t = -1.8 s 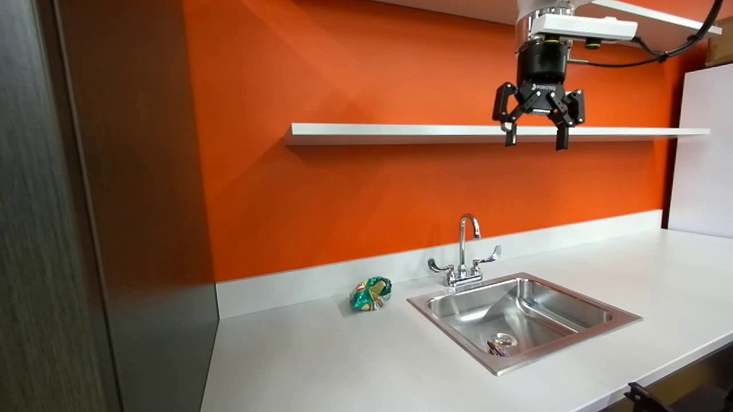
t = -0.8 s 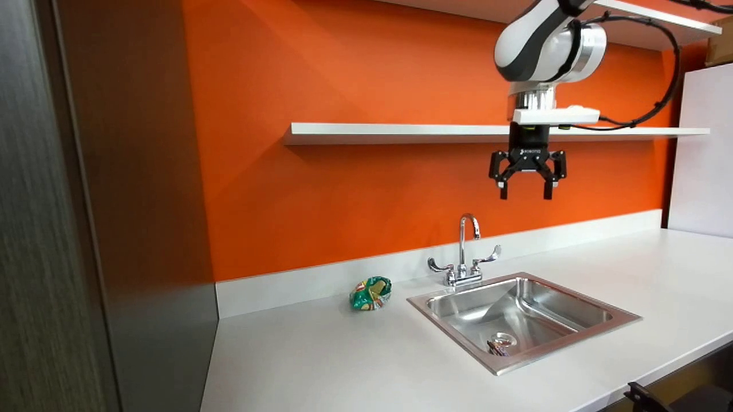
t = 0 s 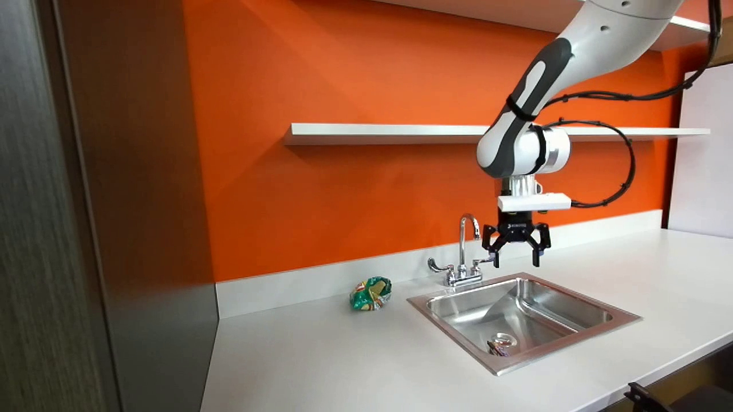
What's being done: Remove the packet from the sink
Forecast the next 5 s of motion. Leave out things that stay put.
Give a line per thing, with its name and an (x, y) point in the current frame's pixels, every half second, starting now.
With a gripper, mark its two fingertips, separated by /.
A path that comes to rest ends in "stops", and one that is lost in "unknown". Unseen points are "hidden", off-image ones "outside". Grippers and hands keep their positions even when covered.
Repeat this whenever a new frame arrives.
gripper: (534, 265)/(499, 267) (532, 296)/(497, 298) (533, 312)/(499, 315) (533, 311)/(498, 315) (534, 320)/(500, 323) (529, 331)/(496, 335) (527, 342)/(494, 348) (531, 349)/(498, 355) (532, 351)/(499, 358) (532, 353)/(500, 360) (525, 360)/(508, 364)

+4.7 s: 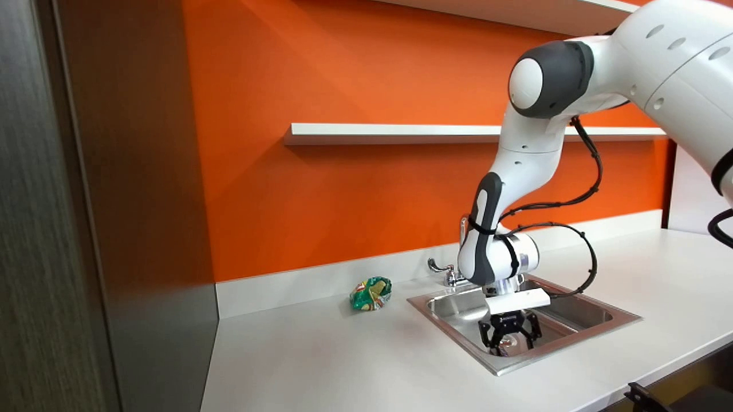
brown candy bar packet: (505, 356) (509, 356) (510, 356) (503, 346) (490, 327) (477, 323) (465, 319) (444, 331) (429, 344) stops
gripper: (531, 354)/(501, 361) (522, 362)/(511, 365) (520, 362)/(512, 364) (512, 351)/(504, 352) (497, 326)/(490, 328) (492, 313)/(484, 314) (480, 316)/(472, 319) (452, 331)/(445, 335) (441, 346)/(435, 351) (446, 339)/(428, 353) (451, 319)/(424, 335)

